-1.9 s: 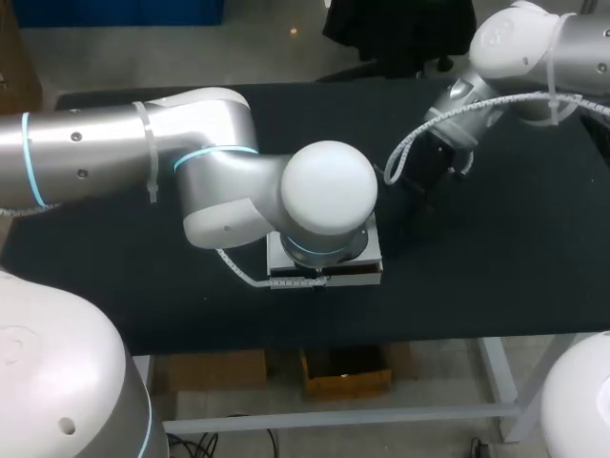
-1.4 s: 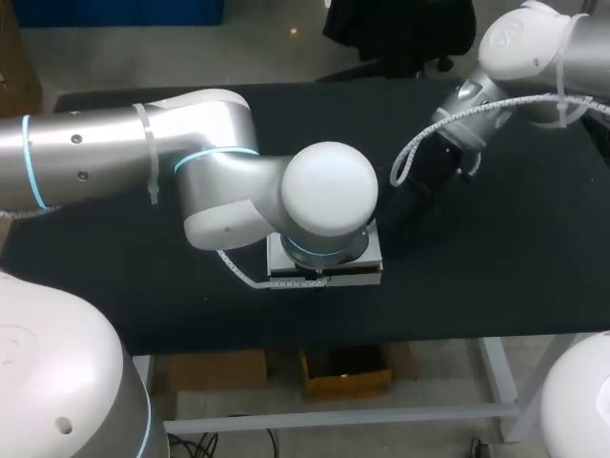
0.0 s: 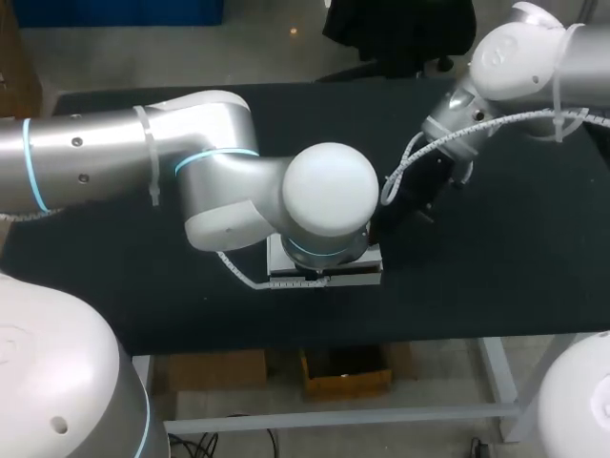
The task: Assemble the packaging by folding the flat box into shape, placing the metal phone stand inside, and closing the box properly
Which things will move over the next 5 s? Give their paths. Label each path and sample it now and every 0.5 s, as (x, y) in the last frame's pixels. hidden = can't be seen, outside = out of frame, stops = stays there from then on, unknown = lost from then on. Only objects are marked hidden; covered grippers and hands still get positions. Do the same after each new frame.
robot's left gripper: (310, 258) (311, 257) (311, 257) (312, 258) (310, 259) (306, 255) (298, 248) (286, 246) (283, 252) (284, 255) (283, 261)
robot's right gripper: (376, 241) (375, 243) (377, 247) (377, 247) (377, 246) (377, 246) (377, 247) (378, 248) (378, 248) (379, 252) (378, 257)

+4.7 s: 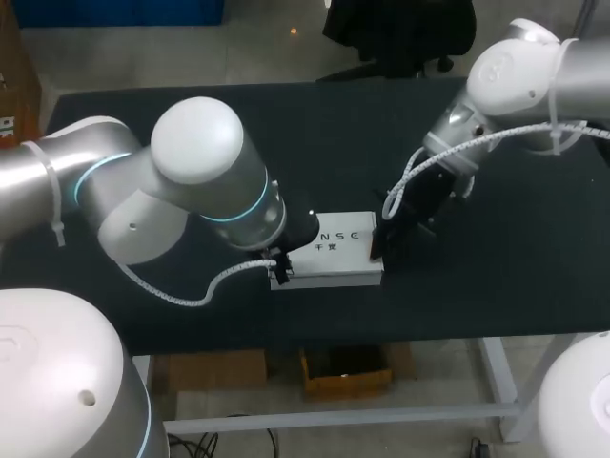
robot's left gripper: (284, 257) (283, 259) (284, 259) (286, 256) (291, 254) (296, 274) (300, 292) (311, 303) (331, 314) (335, 307) (327, 295)
robot's right gripper: (379, 254) (378, 256) (378, 254) (377, 256) (402, 238) (440, 219) (457, 217) (466, 219) (492, 204) stops

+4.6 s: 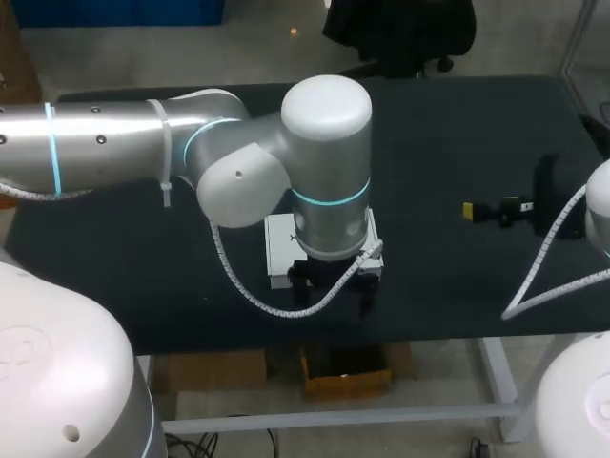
white cardboard box: (324, 248) (324, 248) (323, 247) (323, 238) (321, 225) (320, 210) (319, 191) (317, 176) (314, 165) (311, 153) (309, 141)
robot's left gripper: (334, 304) (327, 293) (328, 281) (329, 269) (328, 254) (328, 236) (329, 218) (324, 200) (322, 189) (317, 175) (313, 158)
robot's right gripper: (492, 206) (493, 199) (503, 179) (504, 158) (499, 156) (499, 156) (499, 156) (501, 145) (495, 130) stops

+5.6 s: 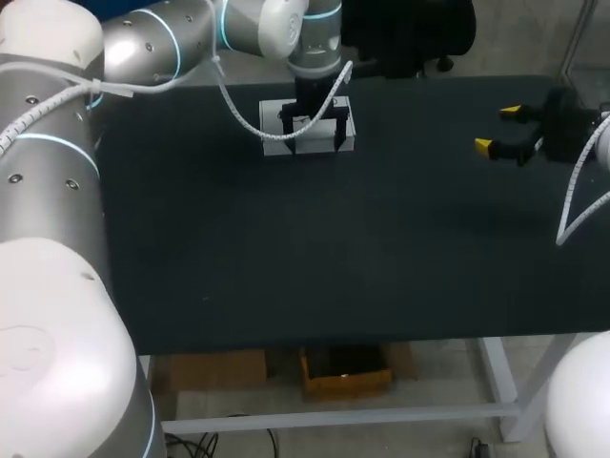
robot's left gripper: (314, 143) (315, 146) (300, 155) (287, 173) (280, 162) (280, 159) (264, 152) (253, 156) (254, 160) (244, 144) (218, 136)

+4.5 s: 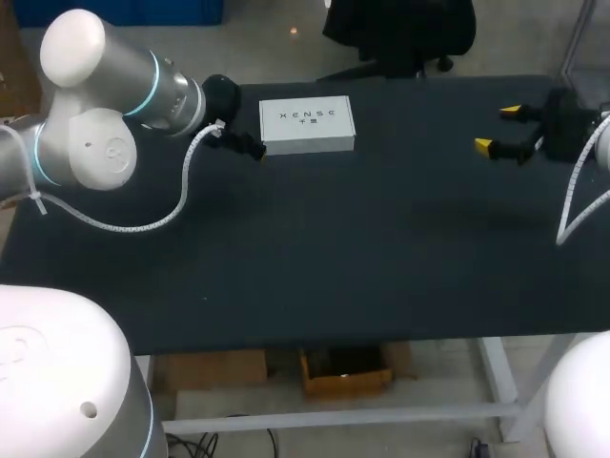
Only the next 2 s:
robot's left gripper: (244, 144) (218, 136) (204, 142) (203, 138) (207, 137)

